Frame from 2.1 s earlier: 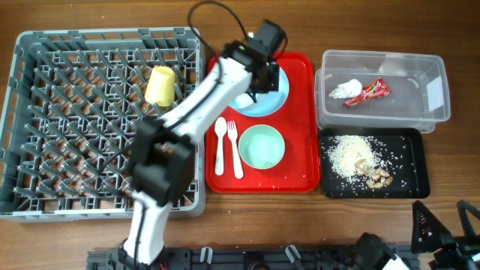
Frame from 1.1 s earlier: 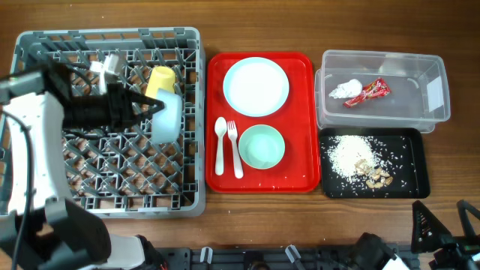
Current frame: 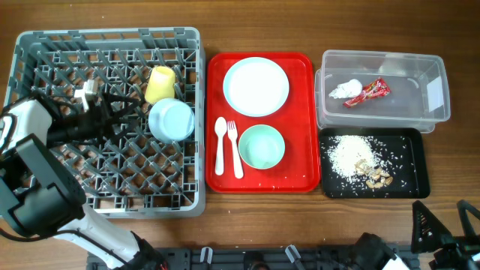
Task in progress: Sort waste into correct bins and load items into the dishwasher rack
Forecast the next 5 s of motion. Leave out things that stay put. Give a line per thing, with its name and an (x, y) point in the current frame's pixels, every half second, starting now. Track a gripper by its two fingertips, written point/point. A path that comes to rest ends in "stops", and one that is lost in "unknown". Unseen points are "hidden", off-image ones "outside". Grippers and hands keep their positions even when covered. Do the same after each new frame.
mint green bowl: (261, 146) (261, 146) (261, 146) (261, 146) (261, 146) (257, 147) (239, 129) (213, 124) (192, 150) (178, 160) (177, 159)
robot's left gripper: (138, 121)/(139, 103) (122, 99)/(138, 84) (231, 100)/(266, 107) (268, 148)/(297, 160) (277, 156)/(290, 162) (275, 157)/(282, 160) (276, 141)/(276, 141) (225, 132)/(225, 132) (189, 148)/(189, 148) (168, 155)/(169, 153) (138, 154)/(148, 141)

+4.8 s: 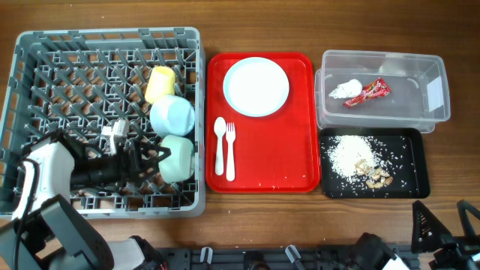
white plastic fork: (230, 151) (230, 151) (230, 151) (230, 151) (230, 151) (230, 151) (230, 151) (232, 150) hidden hidden (139, 114)
robot's left gripper: (163, 164)/(169, 152) (121, 139)/(133, 124) (186, 132)/(187, 131) (185, 156)/(185, 156) (188, 120)/(191, 119) (240, 146)/(248, 146) (231, 156)/(243, 156) (232, 151)/(235, 151) (233, 124)/(233, 124) (124, 97)/(124, 97) (133, 106)/(139, 105)

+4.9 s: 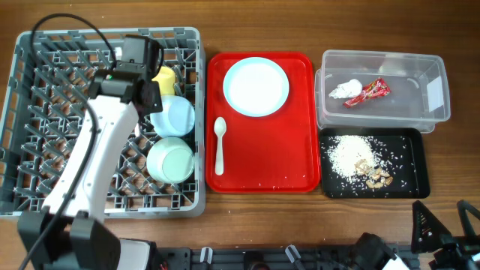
white plastic fork: (138, 111) (143, 128) (143, 128) (143, 128) (143, 128) (143, 128) hidden (143, 128) hidden hidden hidden
white plastic spoon: (220, 145) (220, 145) (220, 145) (220, 145) (222, 144) (226, 144) hidden (144, 128) hidden hidden hidden
robot's left gripper: (133, 103)/(136, 103) (134, 107)/(153, 107) (220, 125)/(230, 125) (221, 144)/(230, 144) (219, 145)/(227, 145) (231, 145)/(231, 145) (159, 109)/(159, 109) (128, 95)/(129, 95) (129, 108)/(147, 110) (163, 100)/(173, 100) (244, 104)/(253, 107)

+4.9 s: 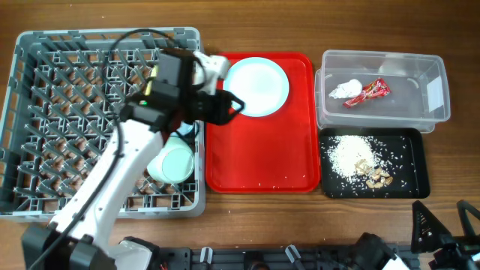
light blue plate: (256, 87) (256, 87) (256, 87) (256, 87) (259, 100) (261, 109) (262, 112) (267, 113) (272, 105) (205, 77) (109, 59)
robot's left gripper: (233, 103)/(244, 106) (272, 105)/(274, 106) (277, 104)/(300, 117) (250, 90)/(268, 95) (260, 115)/(261, 115) (290, 137)/(292, 138) (229, 87)/(253, 89) (226, 105)/(236, 105) (245, 117)/(245, 117) (166, 65)/(166, 65) (77, 51)/(77, 51)

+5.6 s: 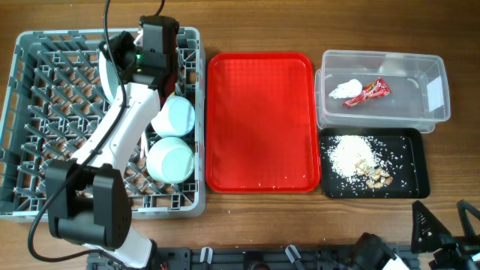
robot's left gripper: (101, 44)/(108, 52) (117, 31)/(145, 54) (185, 36)/(226, 39) (193, 54)/(230, 54) (118, 103)/(167, 107) (92, 182)/(139, 179) (103, 132)/(141, 133) (118, 137)/(152, 133) (120, 143)/(161, 143) stops

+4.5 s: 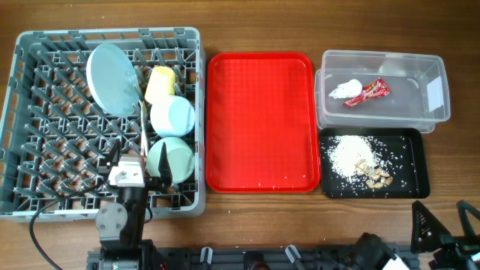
robot's right gripper: (415, 201)/(459, 202) (415, 201)/(459, 202) (421, 188)/(462, 194) (366, 127)/(415, 124) (333, 139)/(375, 129) (336, 142)/(379, 133) (335, 142)/(378, 133) (334, 142)/(376, 133) (337, 142)/(379, 134) (343, 140)/(386, 135) (343, 139)/(386, 134)

